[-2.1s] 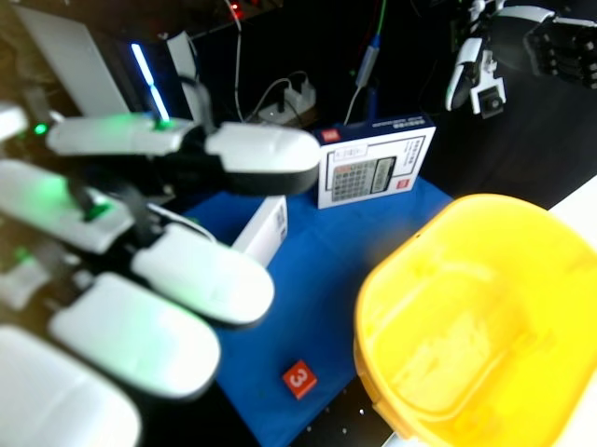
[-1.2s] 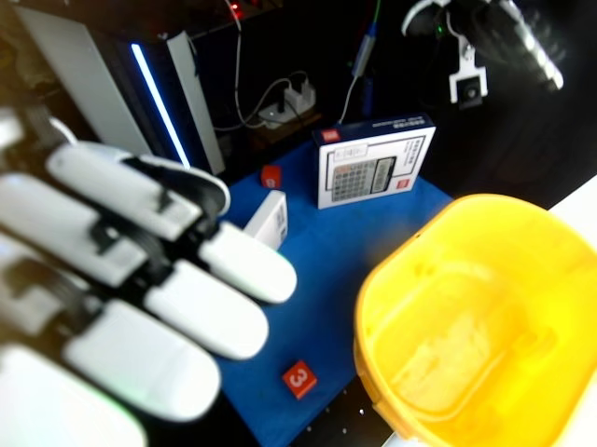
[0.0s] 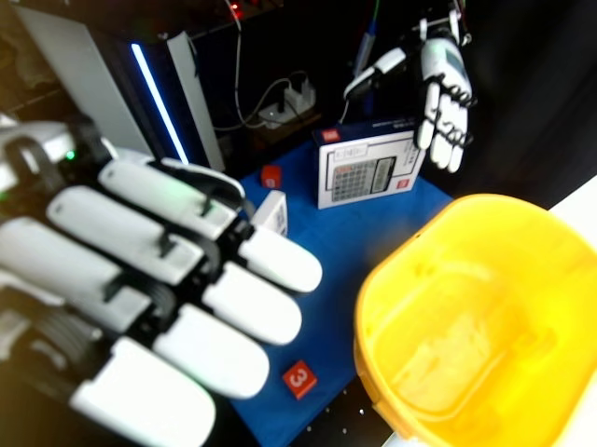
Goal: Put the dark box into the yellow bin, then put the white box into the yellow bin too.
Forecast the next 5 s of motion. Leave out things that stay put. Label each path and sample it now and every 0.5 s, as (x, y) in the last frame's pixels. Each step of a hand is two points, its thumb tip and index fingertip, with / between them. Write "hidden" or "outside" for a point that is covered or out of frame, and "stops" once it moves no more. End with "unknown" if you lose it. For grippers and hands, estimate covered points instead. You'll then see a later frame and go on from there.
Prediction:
dark blue and white calculator box: (374, 161) (373, 161) (381, 132) (390, 103) (405, 88) (449, 126) (492, 164) (512, 211) (495, 274) (479, 336) (481, 336)
left robot hand: (243, 204)/(318, 278) (244, 207)/(317, 280) (246, 207)/(320, 280) (247, 207)/(322, 280) (250, 206)/(329, 276) (258, 204)/(351, 255) (266, 202)/(374, 233) (270, 199)/(382, 218) (268, 196)/(368, 213) (266, 194)/(354, 207) (247, 198)/(325, 224)
right robot hand: (346, 97)/(422, 148) (376, 121)/(396, 174) (393, 101)/(411, 143) (411, 81)/(426, 112) (431, 70)/(448, 92) (464, 93)/(502, 119) (498, 116)/(556, 147) (515, 134)/(589, 154) (510, 142)/(593, 130) (504, 150)/(595, 107) (500, 154)/(595, 118)

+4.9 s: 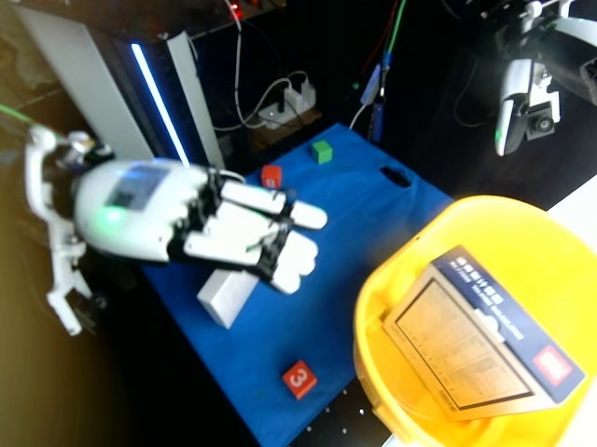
dark blue and white calculator box: (481, 335) (478, 337) (479, 335) (479, 336) (479, 336) (479, 336) (480, 335) (484, 332) (488, 330) (492, 326) (496, 316)
white box: (245, 259) (245, 259) (246, 262) (247, 263) (262, 257) (278, 258) (293, 268) (324, 285) (356, 301) (387, 317) (412, 328)
left robot hand: (249, 194)/(326, 221) (241, 217)/(322, 237) (233, 245)/(295, 270) (236, 246)/(278, 265) (247, 238)/(293, 255) (260, 238)/(312, 252) (271, 247)/(330, 259) (289, 264)/(363, 270) (307, 280)/(397, 280) (327, 295)/(433, 290) (353, 304)/(476, 297)
right robot hand: (501, 154)/(595, 116) (498, 156)/(595, 126) (489, 154)/(595, 130) (487, 159)/(595, 142) (483, 162)/(595, 154) (479, 163)/(594, 161) (467, 163)/(591, 174) (454, 160)/(586, 180) (440, 156)/(582, 186) (429, 153)/(579, 189) (427, 150)/(582, 185)

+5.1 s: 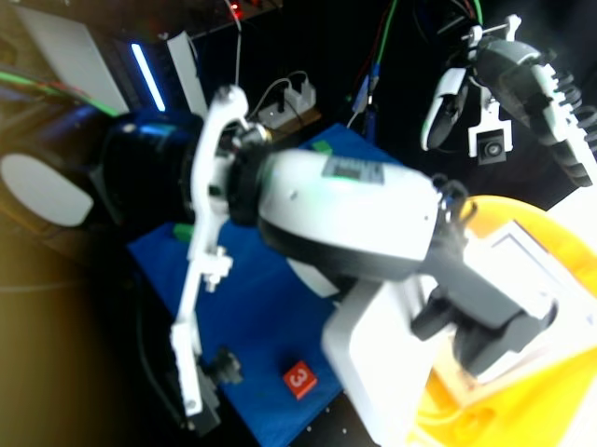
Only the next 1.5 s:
dark blue and white calculator box: (497, 314) (483, 322) (476, 325) (476, 325)
white box: (417, 331) (428, 338) (434, 342) (435, 342)
left robot hand: (358, 305)/(485, 298) (376, 295)/(532, 281) (377, 292)/(547, 282) (332, 309)/(516, 297)

